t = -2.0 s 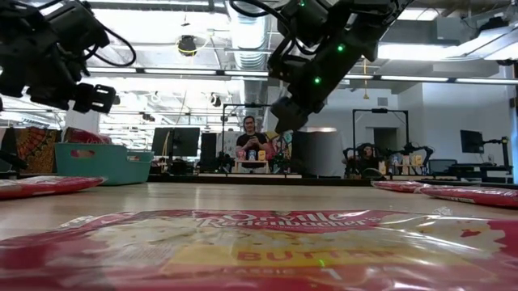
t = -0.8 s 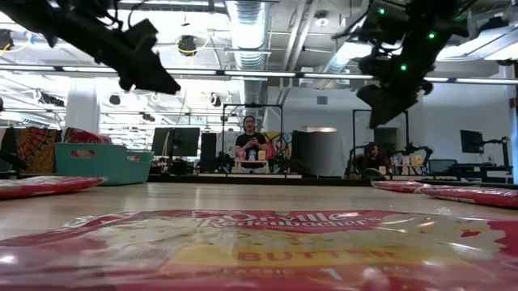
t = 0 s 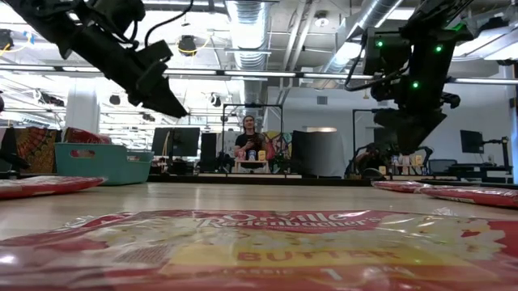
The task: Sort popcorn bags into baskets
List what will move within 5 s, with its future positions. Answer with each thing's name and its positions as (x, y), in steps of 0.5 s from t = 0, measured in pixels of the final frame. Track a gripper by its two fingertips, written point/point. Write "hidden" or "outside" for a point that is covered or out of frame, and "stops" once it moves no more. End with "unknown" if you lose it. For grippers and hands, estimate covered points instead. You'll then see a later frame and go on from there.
robot's left gripper: (182, 116)/(186, 114) (188, 107)/(191, 105) stops
robot's right gripper: (403, 152)/(415, 145) (403, 153)/(417, 149) (408, 158)/(421, 154) (407, 158)/(421, 154) (408, 157)/(421, 154) (408, 158)/(421, 154) (406, 157)/(419, 153) (417, 157)/(428, 152) (411, 157)/(425, 153) (427, 185)/(449, 180) (425, 192)/(448, 188)

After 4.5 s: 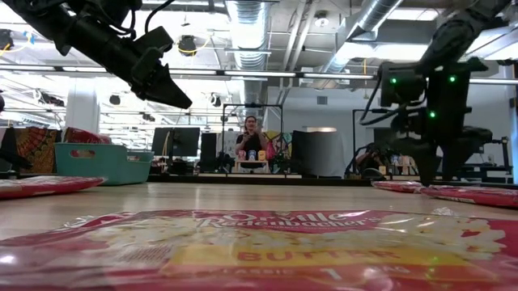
red popcorn bag: (404, 187) (407, 187) (410, 187) (394, 187) (389, 187) (383, 186) (379, 186) (379, 186) (379, 186) (379, 186) (365, 186)
robot's right gripper: (427, 185)/(449, 180) (425, 192)/(448, 188) (423, 191)/(427, 190) (360, 162)/(362, 163) (399, 176)/(421, 176) (389, 186)/(418, 193) (390, 177)/(402, 181) (377, 170)/(380, 171) (377, 159)/(391, 159) (385, 180)/(402, 179) (384, 187)/(392, 187)

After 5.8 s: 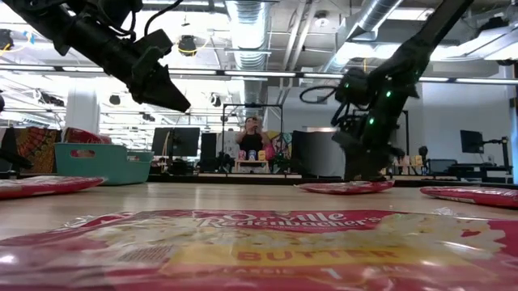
red popcorn bag: (346, 188) (319, 164) (293, 141) (266, 117) (265, 114) (264, 109) (264, 103) (267, 99) (254, 74) (231, 75) (236, 32)
robot's left gripper: (187, 109)/(190, 106) (185, 111)/(188, 108) (193, 100)/(196, 96) (201, 99)/(205, 92) (229, 110)/(232, 103) (229, 113)/(237, 109) (236, 109)/(238, 106) (241, 95)/(241, 95) (226, 60)/(226, 60) (205, 58)/(205, 58) (202, 21)/(202, 21)
robot's right gripper: (346, 181)/(362, 183) (355, 190)/(357, 190) (299, 116)/(300, 116) (275, 73)/(275, 73) (273, 67)/(273, 67) (272, 63)/(272, 63) (271, 58)/(271, 58) (272, 54)/(276, 61) (284, 56)/(296, 66) (284, 52)/(296, 65) (261, 39)/(263, 61)

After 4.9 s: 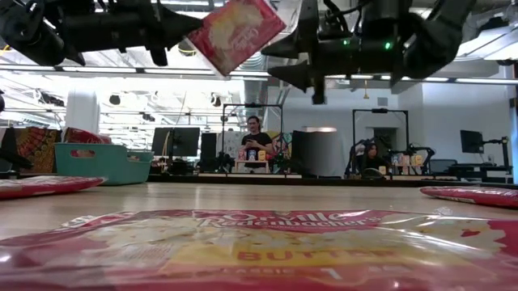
red popcorn bag: (236, 32) (236, 33) (241, 49) (250, 78) (259, 108) (252, 104) (226, 67) (214, 50) (208, 41) stops
robot's left gripper: (203, 23)/(203, 23) (203, 22)/(203, 22) (206, 63)/(206, 62) (230, 57)/(228, 46) (251, 76)/(247, 68) (246, 77)/(245, 77) (212, 52)/(212, 52) (193, 31)/(193, 31) (189, 15)/(189, 15) (189, 14)/(189, 14) (193, 16)/(193, 16)
robot's right gripper: (262, 52)/(269, 72) (238, 36)/(239, 57) (238, 76)/(238, 78) (283, 110)/(283, 111) (275, 118)/(275, 119) (267, 110)/(269, 115) (266, 55)/(271, 73) (249, 42)/(255, 63) (247, 41)/(252, 56) (264, 49)/(274, 65) (245, 47)/(252, 65)

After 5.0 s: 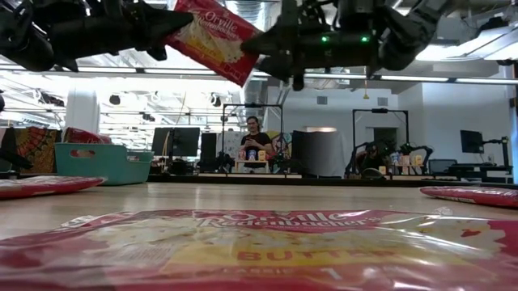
red popcorn bag: (212, 40) (220, 54) (236, 68) (242, 75) (243, 83) (237, 87) (237, 90) (207, 98) (173, 109) (121, 130) (87, 148)
robot's left gripper: (193, 16)/(193, 16) (199, 51)/(199, 50) (205, 52)/(202, 46) (213, 55)/(212, 53) (209, 61)/(209, 61) (202, 73)/(201, 72) (213, 59)/(209, 50) (226, 68)/(226, 67) (154, 89)/(154, 89) (103, 105)/(103, 105) (84, 119)/(85, 119)
robot's right gripper: (242, 47)/(250, 64) (242, 73)/(243, 74) (266, 73)/(267, 75) (268, 77)/(268, 78) (267, 77)/(269, 81) (269, 81)/(269, 81) (270, 80)/(270, 81) (269, 77)/(269, 78) (269, 80)/(278, 88) (277, 96)/(285, 101) (280, 101)/(286, 104)

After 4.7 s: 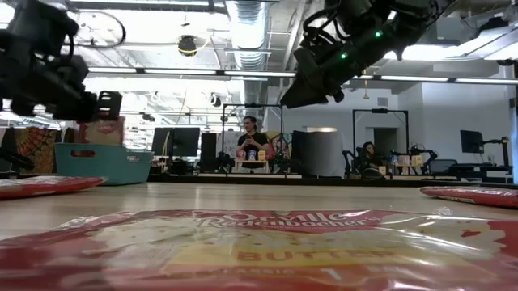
red popcorn bag: (100, 138) (91, 146) (95, 145) (90, 151) stops
red popcorn bag: (481, 196) (481, 196) (481, 196) (481, 196) (481, 196) (481, 196) (480, 196) (463, 194) (393, 195) (342, 195) (331, 194)
robot's left gripper: (97, 111)/(97, 111) (87, 120)/(88, 120) (88, 122)/(89, 122) (84, 125)/(93, 126) (95, 96)/(111, 100) (165, 66)/(167, 61) (175, 75)/(171, 67) (178, 79)/(174, 71) (178, 76)/(177, 68) (189, 89)/(187, 79) (190, 120)/(193, 116)
robot's right gripper: (281, 103)/(287, 106) (280, 100)/(286, 103) (279, 98)/(284, 101) (278, 97)/(283, 100) (284, 108)/(290, 111) (386, 143)/(393, 144) (502, 164)/outside outside (371, 143)/(371, 144) (394, 174)/(415, 185) (361, 190)/(384, 211)

